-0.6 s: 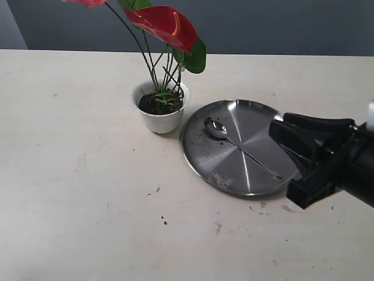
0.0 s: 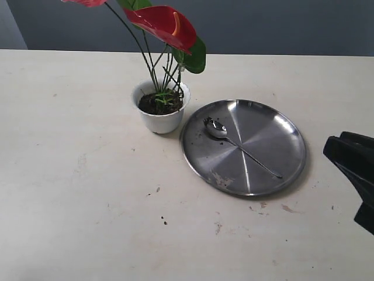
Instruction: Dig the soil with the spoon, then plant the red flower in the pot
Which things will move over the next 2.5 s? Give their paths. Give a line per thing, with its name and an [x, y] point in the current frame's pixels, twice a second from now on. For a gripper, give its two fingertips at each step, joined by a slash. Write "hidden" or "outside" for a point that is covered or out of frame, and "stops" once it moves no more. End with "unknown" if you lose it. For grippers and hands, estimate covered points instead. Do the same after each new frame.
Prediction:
robot's right gripper: [326, 145]/[339, 140] outside outside outside stops

